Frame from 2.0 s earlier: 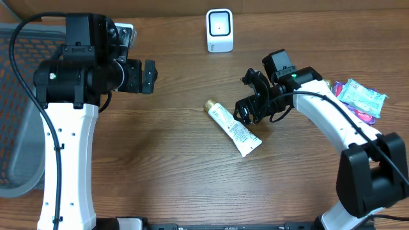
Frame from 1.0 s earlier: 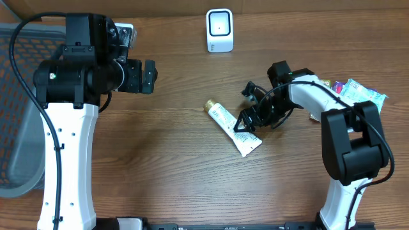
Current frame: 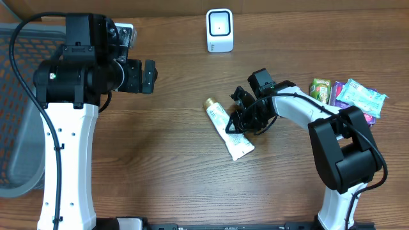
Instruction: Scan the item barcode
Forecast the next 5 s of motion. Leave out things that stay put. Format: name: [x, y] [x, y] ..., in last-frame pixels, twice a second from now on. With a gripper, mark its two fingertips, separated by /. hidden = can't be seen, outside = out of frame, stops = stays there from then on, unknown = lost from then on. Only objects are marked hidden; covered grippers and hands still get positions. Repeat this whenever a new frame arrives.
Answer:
white tube with gold cap: [228, 129] [226, 131] [235, 103] [239, 72] [250, 31] [251, 11] [240, 20] [233, 23] [247, 30] [280, 71] [316, 120]
right gripper: [231, 134]/[226, 130] [228, 137]/[225, 134] [236, 109]/[234, 106] [239, 85]/[237, 81] [248, 46]/[248, 41] [249, 20]/[251, 16] [239, 24]/[243, 19] [233, 27]/[237, 22] [245, 34]/[251, 31] [277, 59]/[284, 55] [313, 88]/[320, 83]

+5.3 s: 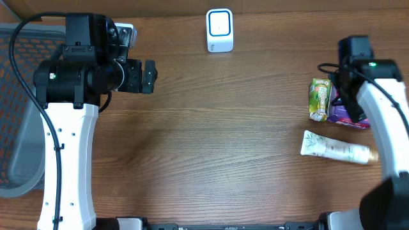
left gripper: [155, 70]/[155, 79] [155, 70]/[155, 79] [155, 70]/[155, 79] [155, 70]/[155, 79] [155, 70]/[155, 79] [155, 70]/[155, 79] [155, 70]/[155, 79] [153, 72]/[156, 82] [139, 83]/[162, 97] [126, 93]/[168, 112] [128, 111]/[168, 126]
right gripper: [335, 105]/[343, 100] [330, 111]/[335, 94] [326, 116]/[328, 89] [325, 112]/[348, 99] [318, 115]/[353, 118] [313, 123]/[348, 126] [311, 125]/[347, 127] stops

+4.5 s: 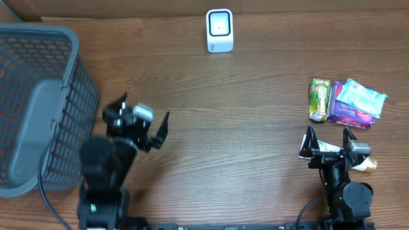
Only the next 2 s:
left gripper: [126, 93]/[168, 112] [128, 111]/[168, 126] [130, 128]/[167, 141] stops

